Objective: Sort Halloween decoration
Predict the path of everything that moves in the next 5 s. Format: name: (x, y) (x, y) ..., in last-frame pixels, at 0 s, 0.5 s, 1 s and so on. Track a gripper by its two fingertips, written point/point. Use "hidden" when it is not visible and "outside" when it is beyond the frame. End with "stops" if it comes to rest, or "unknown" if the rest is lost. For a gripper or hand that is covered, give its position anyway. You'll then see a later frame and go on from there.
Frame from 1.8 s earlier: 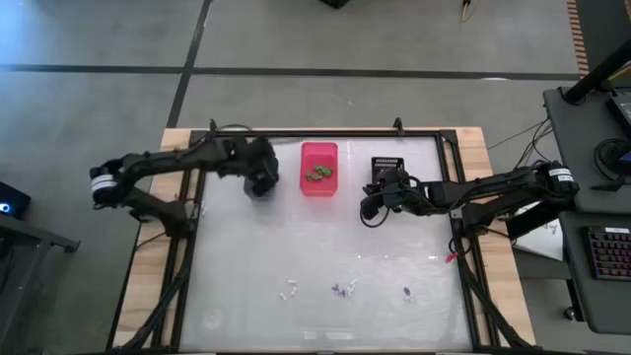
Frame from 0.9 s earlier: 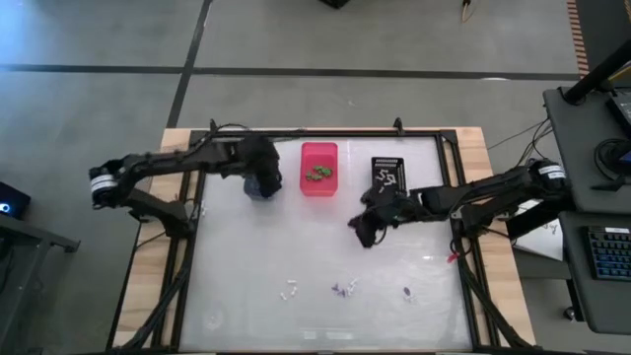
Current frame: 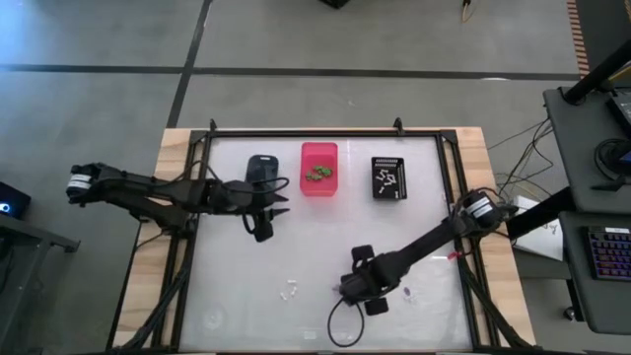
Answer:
robot's left gripper: (288, 201)/(289, 208) (289, 202)/(290, 209) (289, 202)/(290, 210) (289, 203)/(290, 210) (289, 204)/(290, 212) (291, 218)/(291, 226) (290, 230)/(290, 238) (291, 230)/(291, 238) (281, 247)/(280, 255) (281, 268)/(280, 275) (289, 277)/(288, 286)
robot's right gripper: (363, 282)/(363, 279) (357, 280)/(356, 277) (355, 282)/(353, 278) (357, 283)/(355, 277) (353, 280)/(353, 279) (344, 262)/(344, 262) (359, 211)/(359, 211) (392, 181)/(392, 181) (382, 182)/(388, 178) (364, 185)/(370, 180) (361, 192)/(366, 186)

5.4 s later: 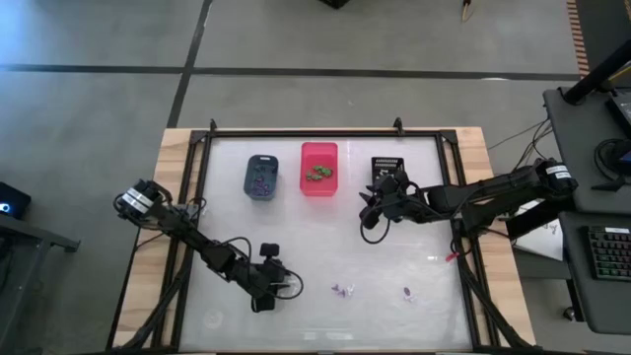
small white toy bone: (292, 282) (291, 280) (290, 262) (287, 257) hidden hidden hidden hidden hidden hidden (293, 240)
robot's left gripper: (290, 276)/(289, 285) (289, 278)/(288, 278) (289, 265)/(289, 265) (295, 248)/(295, 248) (270, 251)/(270, 252) (233, 238)/(237, 242) (228, 236)/(233, 241) (232, 241)/(233, 241) (276, 243)/(276, 243) (292, 240)/(292, 240) (292, 239)/(292, 239)
robot's right gripper: (360, 194)/(366, 188) (360, 194)/(366, 188) (352, 201)/(356, 195) (316, 236)/(317, 228) (313, 237)/(314, 229) (314, 237)/(314, 229) (314, 237)/(314, 229) (314, 237)/(315, 230) (314, 239)/(314, 231) (311, 240)/(312, 232) (302, 244)/(302, 231)

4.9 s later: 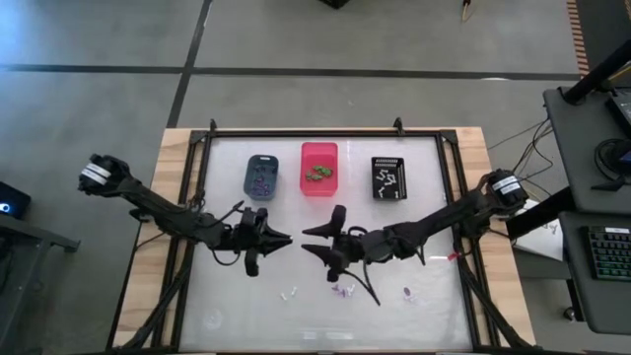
robot's right gripper: (303, 243)/(303, 231) (300, 246)/(300, 233) (300, 244)/(300, 231) (300, 244)/(300, 231) (300, 241)/(300, 234) (300, 241)/(300, 234) (300, 239)/(299, 233) (300, 238)/(300, 234) (300, 236)/(300, 234) (305, 237)/(305, 236) (317, 236)/(317, 236)

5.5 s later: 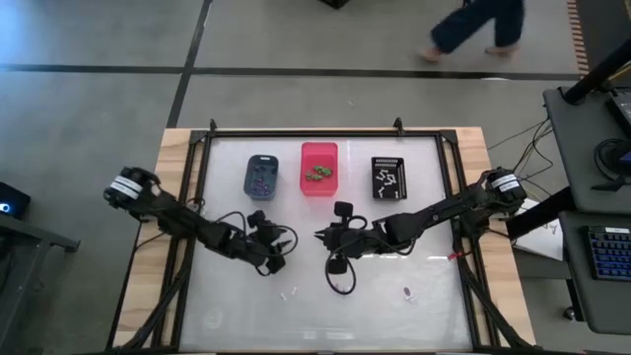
small white toy bone: (292, 244) (294, 246) (293, 240) (292, 238) (284, 238) (277, 238) (275, 237) (275, 236) (280, 243) (288, 250) (293, 253)
robot's left gripper: (287, 232)/(291, 240) (293, 235)/(298, 243) (289, 236)/(291, 240) (289, 240)/(289, 241) (286, 237)/(286, 237) (275, 240)/(275, 240) (274, 237)/(274, 237) (273, 236)/(273, 236) (278, 243)/(278, 243) (291, 253)/(291, 253) (292, 253)/(292, 253)
robot's right gripper: (316, 234)/(316, 233) (316, 233)/(316, 233) (317, 233)/(317, 233) (314, 233)/(314, 232) (307, 239)/(307, 238) (304, 241)/(304, 241) (304, 241)/(304, 241) (300, 239)/(300, 238) (296, 242)/(296, 236) (291, 254)/(290, 245) (292, 256)/(291, 250)

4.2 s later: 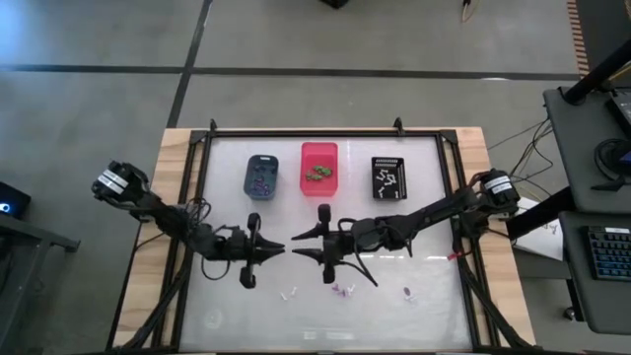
small white toy bone: (285, 248) (291, 251) (293, 254) (293, 251) (291, 246) hidden hidden hidden (385, 188) stops
robot's left gripper: (284, 249)/(284, 249) (292, 253)/(292, 253) (292, 257)/(292, 257) (292, 253)/(292, 258) (290, 241)/(291, 255) (286, 239)/(286, 251) (286, 238)/(287, 250) (288, 243)/(288, 255) (287, 244)/(287, 257) (273, 230)/(272, 244) (270, 227)/(270, 241)
robot's right gripper: (293, 248)/(292, 238) (292, 257)/(291, 248) (292, 255)/(291, 252) (290, 249)/(290, 249) (293, 242)/(293, 242) (364, 182)/(364, 182) (385, 176)/(388, 174) (369, 194)/(374, 190) (342, 266)/(344, 260) (340, 283)/(343, 277) (334, 288)/(337, 282)

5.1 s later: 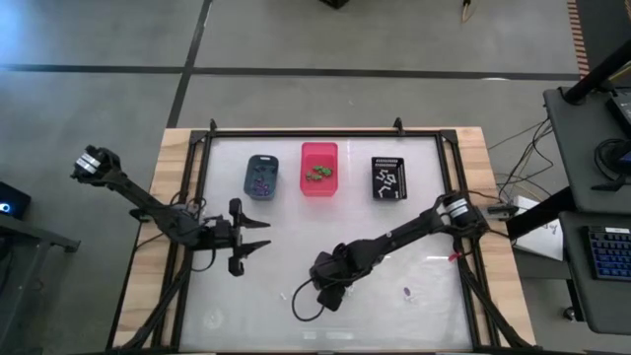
robot's left gripper: (270, 227)/(270, 241) (270, 227)/(271, 241) (270, 227)/(271, 241) (270, 227)/(269, 239) (259, 214)/(258, 227) (259, 214)/(258, 228) (270, 233)/(269, 245) (275, 265)/(272, 278) (282, 284)/(278, 296) (285, 290)/(281, 300) (284, 292)/(282, 298)
robot's right gripper: (334, 288)/(337, 282) (335, 290)/(338, 284) (333, 283)/(333, 283) (301, 237)/(301, 237) (266, 169)/(266, 169) (266, 169)/(269, 164) (298, 196)/(299, 190) (333, 200)/(334, 195) (354, 246)/(354, 240) (363, 263)/(364, 257) (364, 262)/(365, 257)

